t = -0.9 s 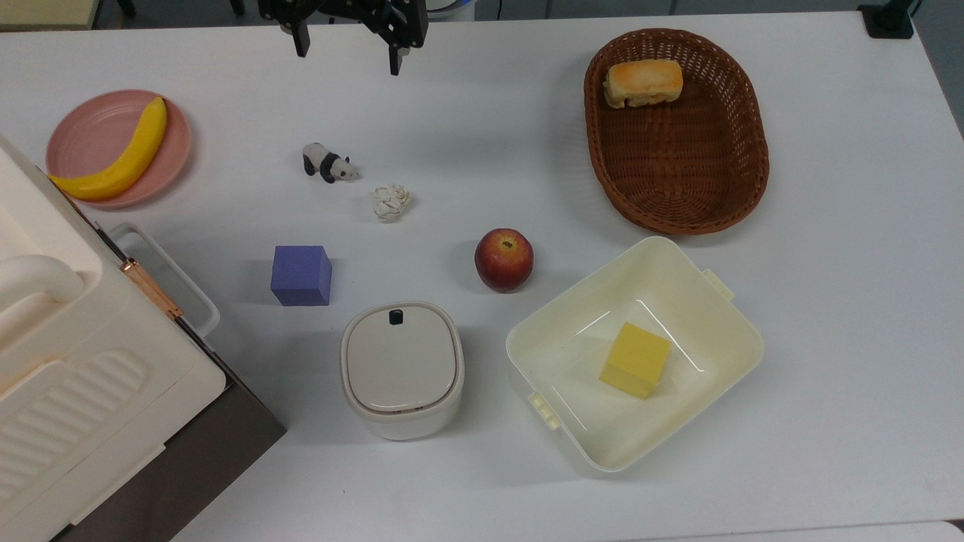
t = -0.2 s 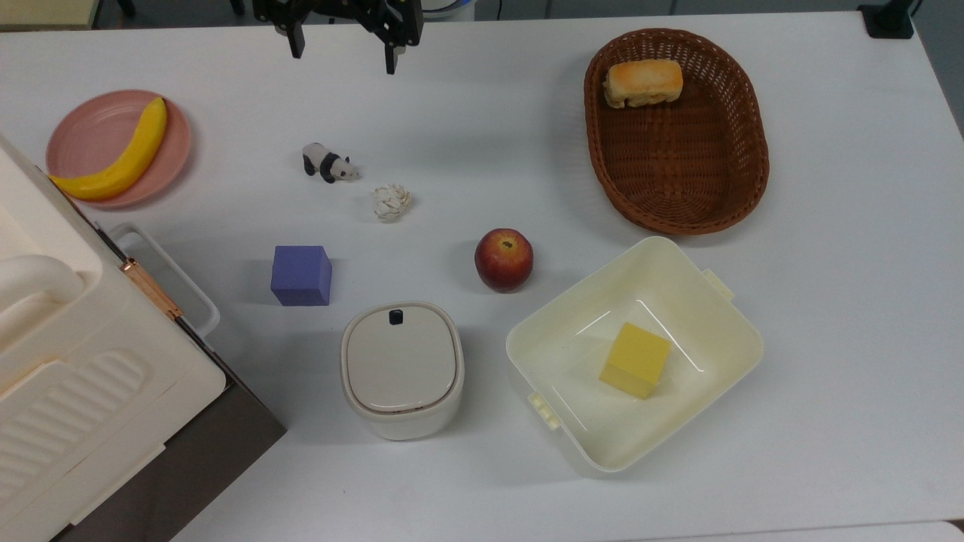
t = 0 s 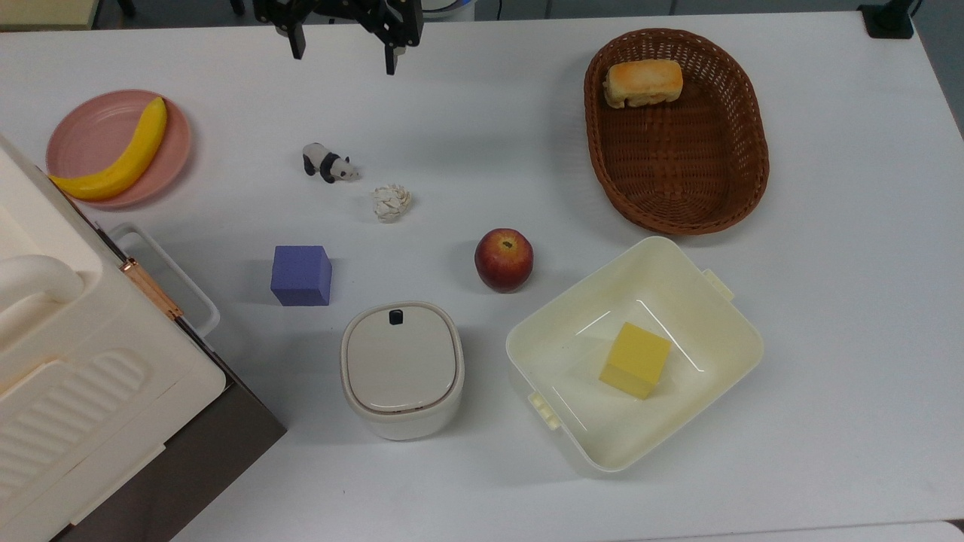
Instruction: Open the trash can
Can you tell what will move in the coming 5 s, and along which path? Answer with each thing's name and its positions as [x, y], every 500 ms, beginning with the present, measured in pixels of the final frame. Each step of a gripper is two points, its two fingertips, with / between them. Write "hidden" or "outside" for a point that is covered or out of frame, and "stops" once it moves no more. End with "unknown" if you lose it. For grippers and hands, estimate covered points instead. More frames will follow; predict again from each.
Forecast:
gripper: [307, 57]/[388, 71] [351, 103]/[353, 104] [347, 146]/[348, 146] [356, 233]/[357, 233] [368, 271]/[368, 271] [383, 306]/[383, 306] [385, 309]/[386, 309] [398, 314]/[399, 314] [397, 315]/[398, 315] [397, 322]/[398, 322] [395, 325]/[396, 325]

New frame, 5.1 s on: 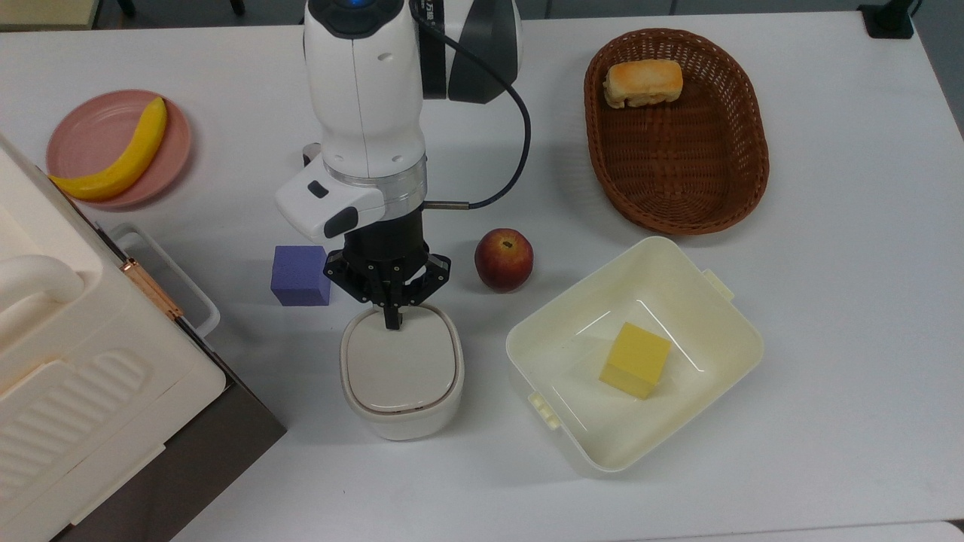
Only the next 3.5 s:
white trash can lid: [401, 360] [401, 360] [401, 364] [402, 381] stops
gripper: [395, 325]/[395, 325] [396, 325]/[397, 326] [388, 313]/[388, 313] [418, 174]/[420, 174] [392, 107]/[452, 106] [321, 56]/[406, 62] stops

